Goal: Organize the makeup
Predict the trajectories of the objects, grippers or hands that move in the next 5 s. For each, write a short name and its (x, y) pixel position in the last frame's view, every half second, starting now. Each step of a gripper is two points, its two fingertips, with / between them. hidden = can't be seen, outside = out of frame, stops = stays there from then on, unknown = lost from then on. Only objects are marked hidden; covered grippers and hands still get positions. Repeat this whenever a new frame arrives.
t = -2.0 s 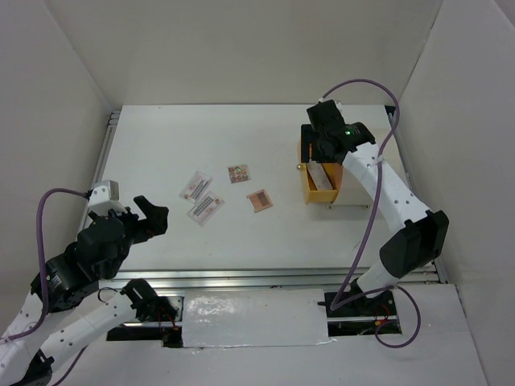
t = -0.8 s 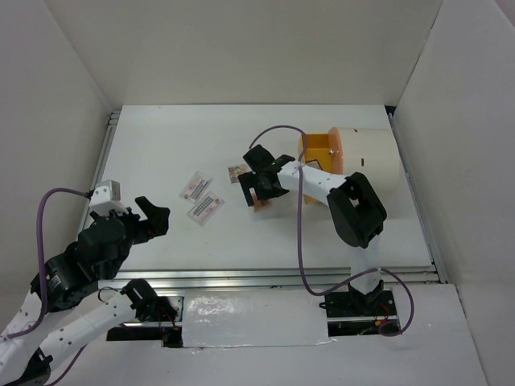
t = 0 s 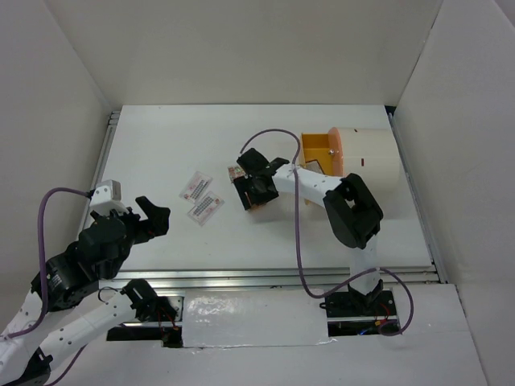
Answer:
brown eyeshadow palette: (255, 199) (289, 149) hidden hidden hidden hidden hidden hidden hidden hidden hidden
robot's right gripper: (247, 207)/(265, 200) (284, 148)/(307, 145) (313, 159)/(336, 157) (309, 162)/(339, 160) (239, 152)/(266, 145) (221, 171)/(245, 165) (227, 172)/(251, 168) (228, 175)/(251, 171) (230, 179)/(252, 174) (230, 180)/(250, 176) (233, 183)/(251, 178)

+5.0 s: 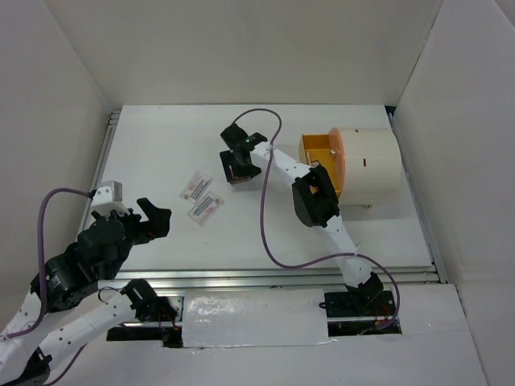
multicolored eyeshadow palette: (240, 174) (240, 169) hidden hidden (311, 162) (325, 169) (332, 177) hidden hidden hidden hidden
yellow drawer: (323, 169) (323, 169) (323, 169) (323, 169) (323, 169) (325, 169) (325, 170) (327, 170) (330, 169) (340, 169) (346, 169)
robot's right gripper: (233, 182)/(251, 177) (232, 170)/(253, 164) (287, 158)/(310, 157) (292, 165)/(315, 165) (298, 165)/(320, 166) (302, 165)/(330, 168) (304, 162)/(323, 164) (289, 175)/(290, 175) (312, 168)/(313, 168) (324, 165)/(325, 165) (334, 163)/(335, 163)

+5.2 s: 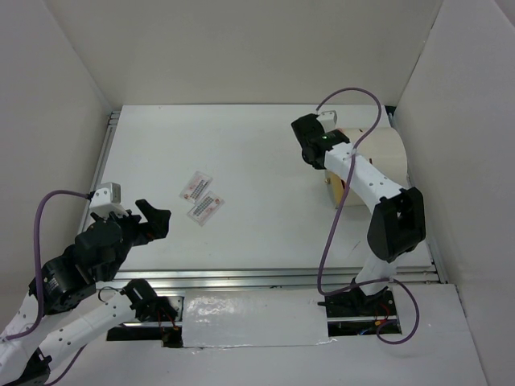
robot's left gripper: (141, 215)/(170, 209) (141, 215)/(170, 209) (141, 215)/(170, 209) (142, 215)/(171, 209) (208, 208)/(233, 205) (294, 184)/(311, 177) (313, 181)/(326, 171) (321, 183)/(331, 173) (324, 186)/(331, 179) (327, 183)/(331, 179) (324, 183)/(327, 179)
robot's right gripper: (333, 163)/(335, 163) (332, 172)/(333, 172) (337, 173)/(339, 172) (286, 187)/(307, 179) (315, 172)/(341, 168) (331, 221)/(342, 205) (345, 238)/(352, 217) (342, 241)/(348, 219) stops

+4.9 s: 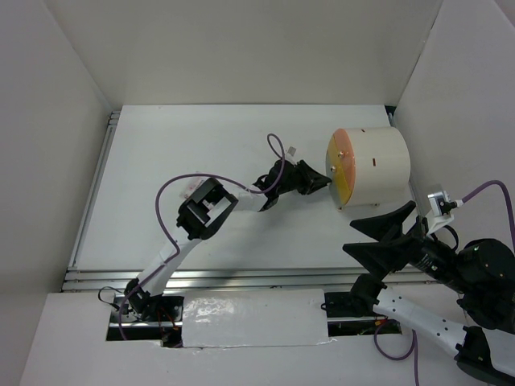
gray-green drawer: (348, 178) (341, 178) (333, 178) (326, 178) (321, 178) stops
robot's left gripper: (325, 183)/(329, 179) (319, 183)/(322, 179) (309, 182)/(312, 178) (301, 181)/(304, 177) (295, 183)/(299, 178) (287, 188)/(297, 176) (266, 176)/(284, 163) (181, 200)/(206, 185) (175, 205)/(203, 197) (186, 202)/(211, 209) (190, 210)/(213, 216)
robot's right gripper: (340, 240)/(348, 218) (340, 239)/(347, 218) (340, 239)/(347, 218) (340, 239)/(347, 218) (340, 239)/(347, 218) (336, 238)/(344, 217) (331, 236)/(340, 216) (303, 225)/(319, 211) (270, 219)/(296, 215) (269, 222)/(290, 214) (278, 225)/(297, 215)

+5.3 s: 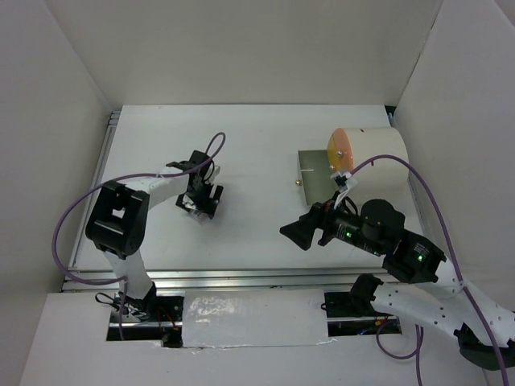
clear false eyelash pack: (203, 208) (221, 218) (299, 168) (311, 167) (318, 175) (321, 184) stops
clear false eyelash pack: hidden hidden hidden hidden hidden (196, 187) (196, 187) (196, 187) (196, 186) (200, 183) (225, 177)
robot's left gripper: (190, 211)/(212, 217) (211, 222)/(230, 228) (279, 177)/(300, 180) (302, 178)/(321, 173) (308, 173)/(330, 166) (244, 140)/(270, 130) (192, 158)/(217, 165) (185, 185)/(209, 190) (185, 190)/(208, 194) (188, 187)/(207, 190) (208, 186)/(227, 187)
robot's right gripper: (279, 226)/(298, 216) (281, 226)/(300, 216) (307, 216)/(325, 207) (316, 214)/(334, 208) (316, 215)/(334, 208) (315, 215)/(334, 208) (305, 226)/(323, 215) stops

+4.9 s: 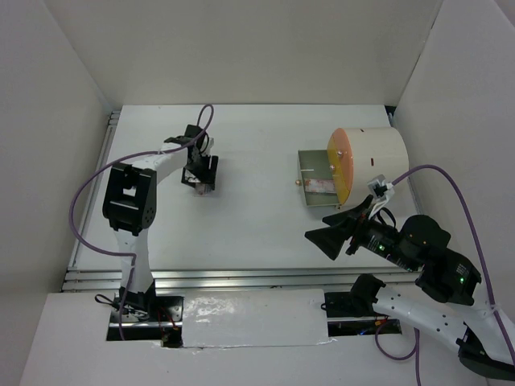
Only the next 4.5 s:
clear false eyelash pack: (203, 181) (291, 164) hidden hidden hidden hidden hidden hidden hidden hidden
gray-green drawer: (319, 178) (319, 178) (319, 178) (319, 178) (320, 178) (324, 177) (334, 176) (344, 174) hidden (353, 175)
robot's left gripper: (196, 187)/(215, 188) (281, 170)/(298, 167) (303, 172)/(323, 165) (272, 150)/(296, 144) (162, 191)/(192, 186) (163, 206)/(192, 206) (168, 206)/(197, 207) stops
robot's right gripper: (303, 229)/(320, 216) (308, 222)/(326, 210) (314, 223)/(331, 211) (301, 219)/(321, 210) (273, 192)/(273, 192) (302, 184)/(302, 184) (315, 180)/(315, 180) (326, 180)/(326, 180) (334, 182)/(334, 182) (333, 188)/(333, 188)

